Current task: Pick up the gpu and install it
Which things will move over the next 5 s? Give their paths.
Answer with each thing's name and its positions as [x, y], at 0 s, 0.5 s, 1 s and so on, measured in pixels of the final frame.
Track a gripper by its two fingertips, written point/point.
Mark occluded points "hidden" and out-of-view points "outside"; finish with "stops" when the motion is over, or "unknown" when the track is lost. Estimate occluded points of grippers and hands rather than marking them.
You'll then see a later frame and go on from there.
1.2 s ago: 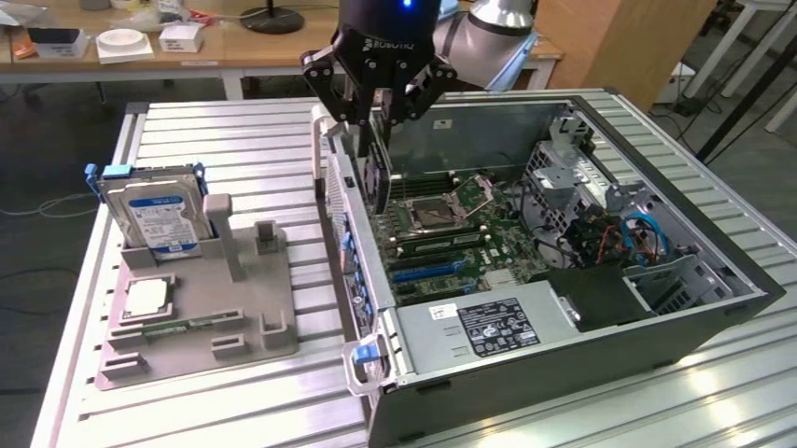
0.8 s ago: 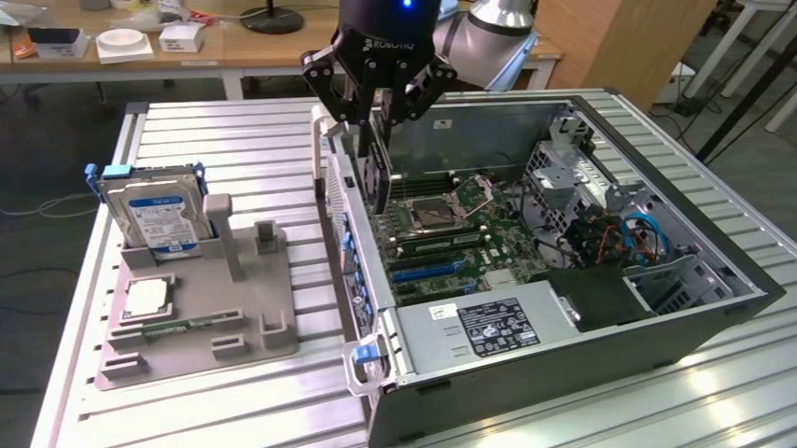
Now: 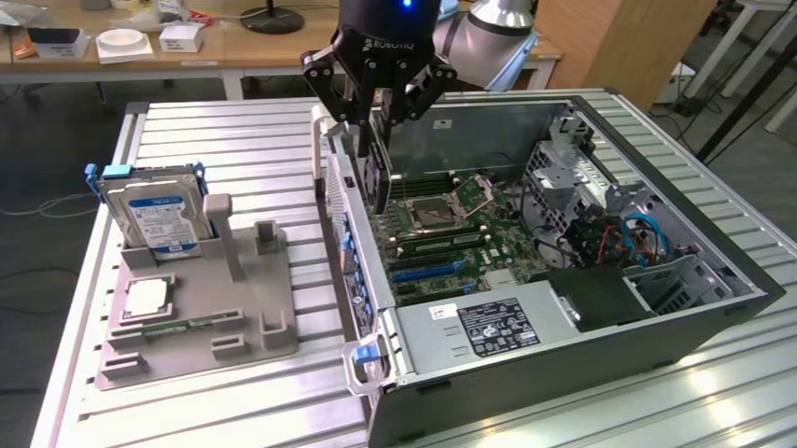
graphics card: [375, 158] [383, 157] [391, 157] [399, 156] [407, 156] [417, 155] [425, 154] [432, 153] [439, 152] [446, 152] [454, 151]
gripper: [375, 154]/[359, 154] [377, 153]/[361, 154] [386, 153]/[371, 153] [397, 152]/[382, 152] [407, 151]/[392, 152] [415, 150]/[400, 151] [422, 150]/[407, 150] [429, 149]/[415, 150] [436, 149]/[422, 149] [442, 148]/[428, 149] [449, 148]/[435, 148]

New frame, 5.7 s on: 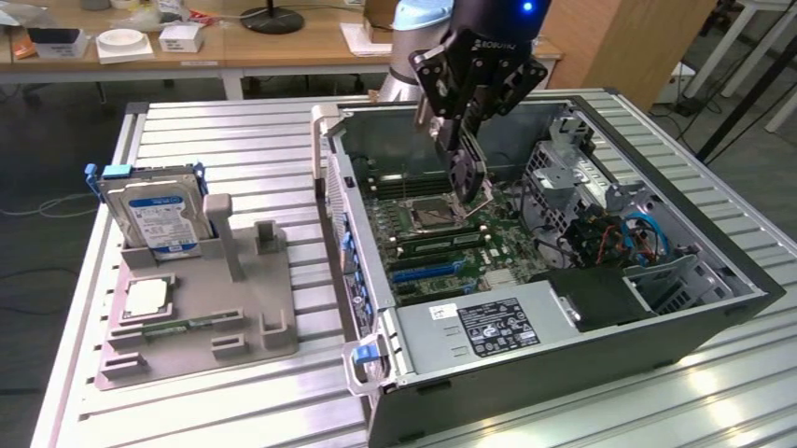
graphics card: [462, 151] [469, 150] [475, 149] [481, 148] [486, 148] [491, 148] [497, 147] stops
gripper: [459, 147]/[445, 147] [465, 146]/[452, 147] [471, 146]/[458, 146] [477, 145]/[463, 146] [482, 145]/[469, 146] [488, 144]/[475, 145] [494, 144]/[481, 145] stops

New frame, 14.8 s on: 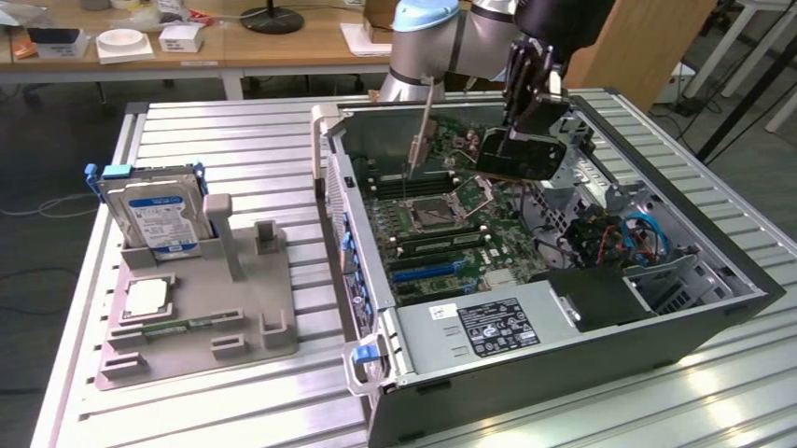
graphics card: [487, 147] [488, 148] [488, 150] [489, 151] [489, 152] [488, 158] [487, 164] [485, 170] [484, 175] [483, 181] [482, 186]
gripper: [500, 148]/[503, 157] [501, 148]/[504, 157] [501, 149]/[505, 158] [501, 149]/[507, 158] [502, 149]/[507, 158] [501, 152]/[506, 161] [499, 158]/[504, 167] [497, 165]/[502, 173] [494, 170]/[500, 179] [493, 176]/[499, 184] [491, 181]/[498, 190]

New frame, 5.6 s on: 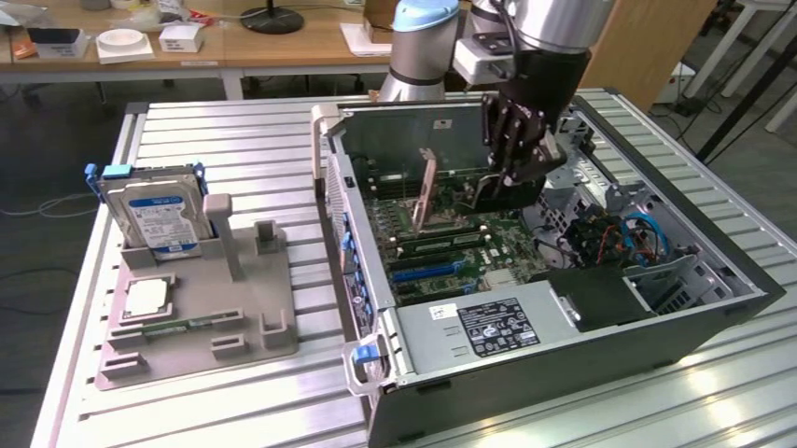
graphics card: [481, 193] [479, 198] [477, 203] [475, 208] [473, 210] [472, 212] [470, 213] [469, 215] [464, 219] [459, 224] [454, 229]
gripper: [490, 188]/[496, 197] [488, 193]/[494, 202] [486, 198]/[492, 207] [483, 204]/[489, 212] [482, 206]/[487, 214] [481, 206]/[486, 215] [480, 208]/[486, 216] [479, 210]/[484, 219] [476, 213]/[481, 222] [472, 217]/[477, 226] [466, 222]/[471, 231]

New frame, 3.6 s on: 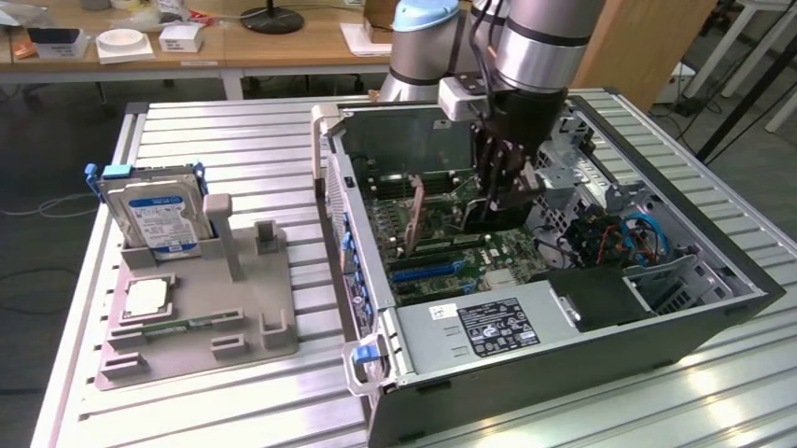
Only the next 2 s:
graphics card: [468, 215] [463, 220] [458, 225] [453, 230] [448, 235]
gripper: [478, 210]/[484, 219] [475, 214]/[480, 222] [471, 218]/[476, 227] [465, 223]/[469, 232] [457, 228]/[461, 237]

